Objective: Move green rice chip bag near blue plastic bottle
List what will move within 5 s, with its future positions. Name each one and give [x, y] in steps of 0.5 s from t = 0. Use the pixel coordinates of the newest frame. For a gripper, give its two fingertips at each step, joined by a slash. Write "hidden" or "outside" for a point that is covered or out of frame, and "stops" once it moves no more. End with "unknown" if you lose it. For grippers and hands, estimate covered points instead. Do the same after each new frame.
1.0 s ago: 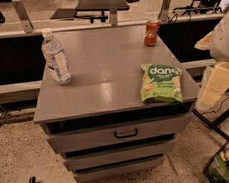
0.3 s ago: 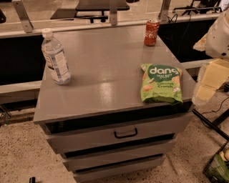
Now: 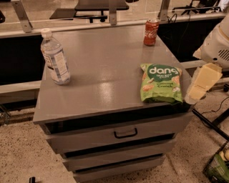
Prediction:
green rice chip bag: [162, 84] [162, 84] [162, 84] [162, 84] [162, 84] [161, 83] [160, 82] [160, 80] [160, 77] [160, 76] [163, 68]
robot gripper: [189, 102]/[191, 81] [174, 97]/[178, 79] [167, 94]/[171, 78] [165, 96]/[169, 79] [163, 98]/[167, 81] [163, 98]/[166, 82] [162, 99]/[166, 84] [163, 98]/[165, 86] [164, 94]/[165, 88] [165, 92]/[166, 87] [168, 83]/[169, 79]

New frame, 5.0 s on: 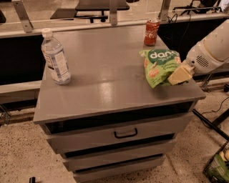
green rice chip bag: [163, 68] [159, 56] [147, 51] [132, 52] [118, 54] [102, 58] [92, 60] [89, 63] [87, 64] [86, 67] [86, 70]
robot gripper: [168, 83]/[169, 79] [165, 71]/[166, 67] [155, 64]/[156, 61] [142, 64]/[143, 60] [130, 65]/[130, 61] [115, 67]/[116, 64] [106, 69]/[106, 65] [102, 70]/[102, 67] [100, 71]/[101, 68] [99, 75]/[100, 69] [99, 79]/[100, 66]

